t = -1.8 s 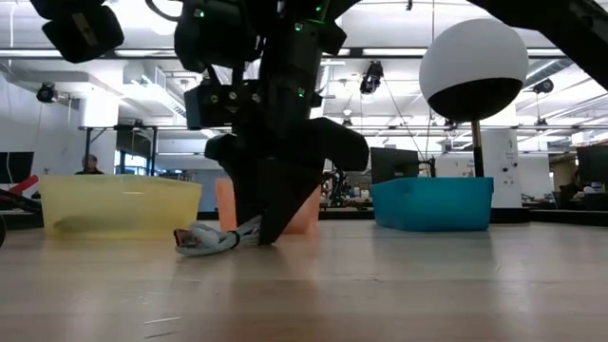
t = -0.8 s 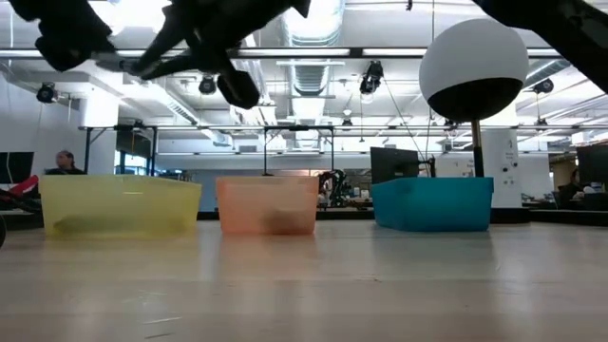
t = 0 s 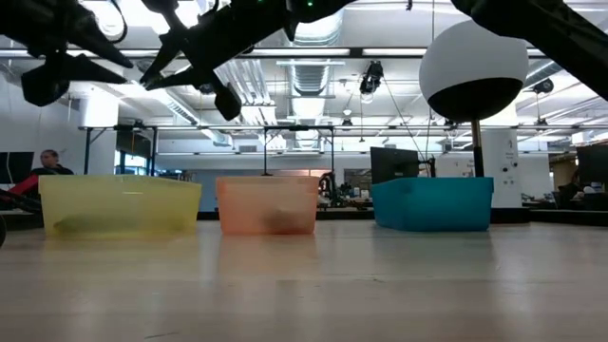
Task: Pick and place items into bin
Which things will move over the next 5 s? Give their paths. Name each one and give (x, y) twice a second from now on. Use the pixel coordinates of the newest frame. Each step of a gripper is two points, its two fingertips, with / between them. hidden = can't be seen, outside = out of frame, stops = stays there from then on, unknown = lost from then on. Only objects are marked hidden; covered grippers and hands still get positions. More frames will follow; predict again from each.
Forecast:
grey coiled cable: (139, 78) (127, 75) (107, 115) (102, 180) (110, 220) stops
robot's left gripper: (126, 82)/(131, 71) (143, 81)/(147, 61) (143, 82)/(144, 80) (117, 137)/(123, 128) (127, 116)/(134, 93) (115, 24)/outside outside outside outside outside (97, 73)/(99, 70)
robot's right gripper: (143, 86)/(144, 86) (131, 74)/(131, 74) (119, 74)/(130, 88) (76, 35)/(103, 73) (68, 6)/(105, 61) (45, 55)/(83, 81) (89, 126)/(138, 153) (176, 93)/(208, 122) (227, 91)/(247, 111) (226, 93)/(248, 114) (240, 106)/(291, 123)

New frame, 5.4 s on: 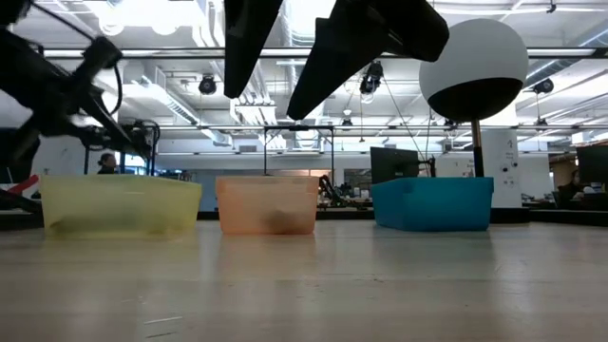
black coiled cable: (123, 139) (155, 202) (161, 215) stops
robot's left gripper: (122, 140)/(124, 137) (122, 160)/(142, 138) outside outside outside outside (138, 26)/outside (142, 92)/(126, 70) (149, 88)/(133, 64) (159, 103)/(151, 83) (159, 103)/(151, 83)
robot's right gripper: (236, 103)/(288, 121) (235, 101)/(288, 121) outside (301, 31)/(316, 54) (361, 9)/(365, 34) outside/(417, 11) (456, 36)/(448, 59) (475, 85)/(466, 104) (497, 66)/(486, 85) (480, 68)/(474, 84) (474, 74)/(469, 89)

